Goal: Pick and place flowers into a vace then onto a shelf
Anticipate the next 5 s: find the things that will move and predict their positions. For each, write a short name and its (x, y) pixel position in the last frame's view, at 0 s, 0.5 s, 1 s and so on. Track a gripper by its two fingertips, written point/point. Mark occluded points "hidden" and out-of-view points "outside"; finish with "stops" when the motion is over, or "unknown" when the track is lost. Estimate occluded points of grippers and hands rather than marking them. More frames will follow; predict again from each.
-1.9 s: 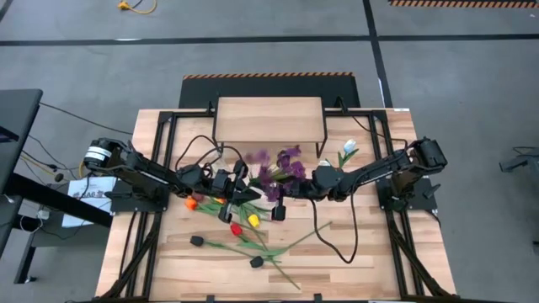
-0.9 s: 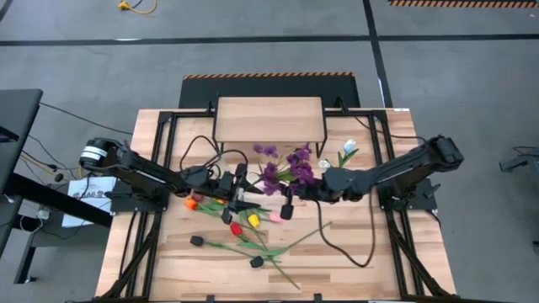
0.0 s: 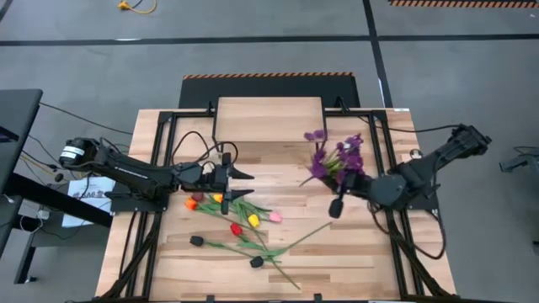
purple flower bunch: (335, 161) (368, 144) (366, 144) (364, 145) (362, 146) (362, 146) (360, 147) (356, 150) (348, 154) (345, 156) (343, 157)
robot's right gripper: (313, 172)/(313, 172) (343, 157)/(344, 157) (358, 147)/(358, 147) (353, 155)/(353, 155) (347, 159)/(347, 158) (347, 158)/(347, 157) (347, 159)/(348, 159) (346, 161)/(346, 161) (340, 163)/(340, 163) (337, 167)/(338, 166) (335, 168)/(340, 163)

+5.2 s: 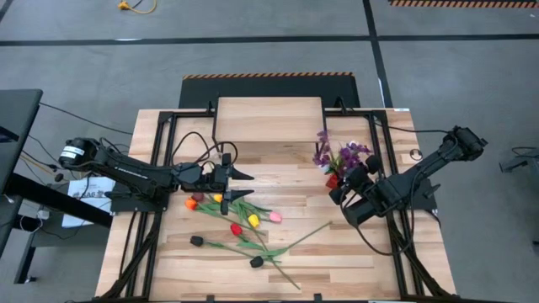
robot's left gripper: (255, 179)/(254, 191) (255, 179)/(254, 191) (252, 176)/(252, 188) (225, 160)/(225, 173) (206, 154)/(206, 167) (205, 154)/(204, 166) (201, 153)/(200, 165) stops
robot's right gripper: (334, 170)/(342, 163) (335, 175)/(343, 167) (342, 190)/(347, 181) (349, 205)/(351, 196) (348, 240)/(346, 229) (323, 257)/(321, 246) (289, 239)/(289, 229) (268, 232)/(269, 223) (269, 235)/(269, 227) (270, 224)/(273, 212) (269, 224)/(272, 211)

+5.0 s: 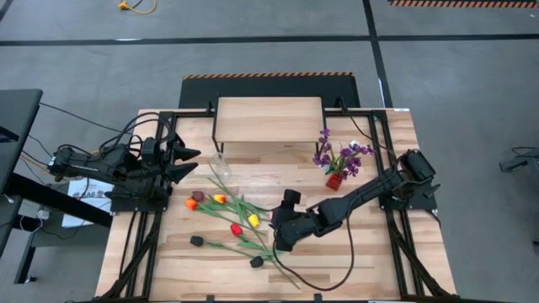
yellow tulip: (236, 199) (236, 199) (236, 199) (236, 199) (236, 199) (236, 199) (236, 199) (236, 199) (239, 201) (244, 204) (250, 207)
robot's right gripper: (269, 224)/(272, 211) (267, 219)/(269, 206) (266, 215)/(268, 203) (267, 218)/(268, 206) (268, 220)/(269, 210) (268, 218)/(268, 215) (268, 218)/(269, 216) (269, 220)/(269, 215) (270, 216)/(270, 216) (271, 207)/(271, 207) (272, 212)/(272, 211)

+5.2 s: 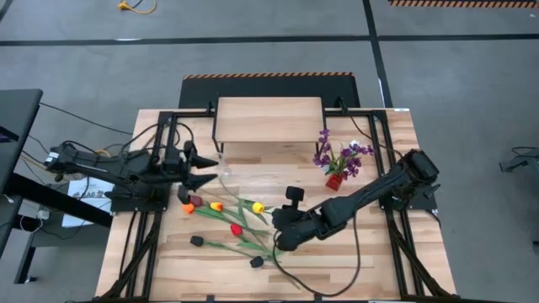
pink tulip: (254, 205) (264, 208) (284, 213) (287, 214) (286, 214) (286, 214) (284, 214) (281, 213) stops
yellow tulip: (252, 208) (261, 210) (295, 220) (308, 224) stops
robot's left gripper: (218, 163)/(218, 174) (223, 167)/(222, 178) (222, 173)/(220, 184) (222, 182)/(219, 194) (236, 191)/(232, 203) (236, 190)/(233, 202) (236, 190)/(234, 201) (236, 181)/(235, 193) (237, 186)/(235, 198) (235, 187)/(231, 199) (242, 191)/(239, 203)
robot's right gripper: (273, 214)/(273, 214) (274, 217)/(274, 216) (291, 217)/(291, 216) (306, 217)/(306, 217) (303, 223)/(303, 222) (302, 221)/(302, 220) (301, 218)/(301, 217) (302, 221)/(302, 220) stops

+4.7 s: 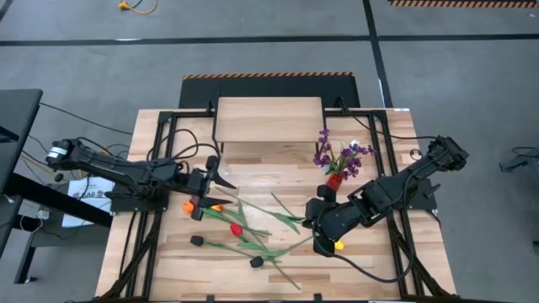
pink tulip: (277, 213) (277, 213) (278, 213) (280, 212) (280, 211) (279, 205) (272, 214) (265, 224) (260, 232) stops
robot's left gripper: (236, 189)/(233, 202) (243, 187)/(241, 200) (243, 188)/(240, 199) (242, 190)/(242, 191) (242, 194)/(242, 194) (235, 190)/(235, 190) (206, 191)/(206, 191) (202, 206)/(202, 206) (205, 219)/(205, 219) stops
robot's right gripper: (303, 225)/(303, 224) (303, 225)/(303, 224) (303, 225)/(303, 224) (303, 224)/(303, 224) (299, 231)/(299, 224) (298, 226)/(299, 215) (309, 218)/(312, 206) (292, 216)/(299, 207) (261, 245)/(264, 232) (258, 243)/(260, 229) (253, 243)/(253, 229)

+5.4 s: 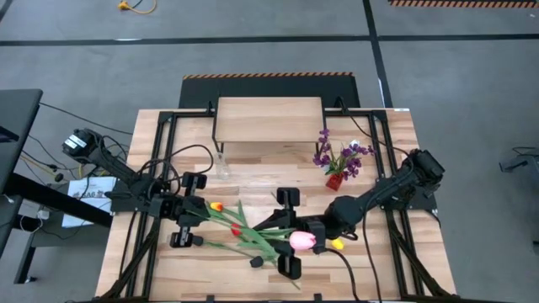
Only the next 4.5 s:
pink tulip: (262, 233) (273, 219) (285, 205) (347, 167) (394, 154) (414, 132) (397, 202) (376, 249) (348, 262) (334, 259)
robot's left gripper: (208, 219)/(208, 219) (216, 213)/(215, 216) (232, 185)/(233, 200) (237, 180)/(240, 196) (239, 181)/(242, 197) (238, 177)/(242, 193) (238, 178)/(242, 193) (240, 181)/(243, 196) (241, 189)/(243, 205) (241, 194)/(241, 210)
robot's right gripper: (253, 240)/(253, 229) (251, 233)/(251, 233) (263, 210)/(263, 209) (325, 164)/(325, 164) (378, 153)/(378, 153) (392, 138)/(392, 137) (389, 212)/(389, 211) (334, 257)/(334, 256) (293, 279)/(293, 279) (327, 261)/(327, 261)

